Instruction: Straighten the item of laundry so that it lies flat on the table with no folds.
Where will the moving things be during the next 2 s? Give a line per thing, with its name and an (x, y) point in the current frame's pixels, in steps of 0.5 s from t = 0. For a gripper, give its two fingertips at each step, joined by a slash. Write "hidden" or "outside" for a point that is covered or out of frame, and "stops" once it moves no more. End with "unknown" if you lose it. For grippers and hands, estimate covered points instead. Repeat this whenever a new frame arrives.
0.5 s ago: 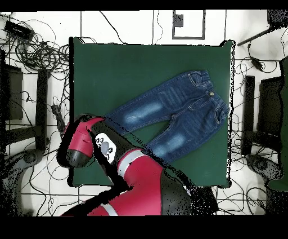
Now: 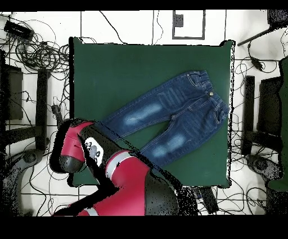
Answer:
gripper: (89, 138)/(89, 138) (88, 137)/(91, 139) (88, 135)/(95, 140) (89, 128)/(96, 135) (96, 119)/(102, 127)

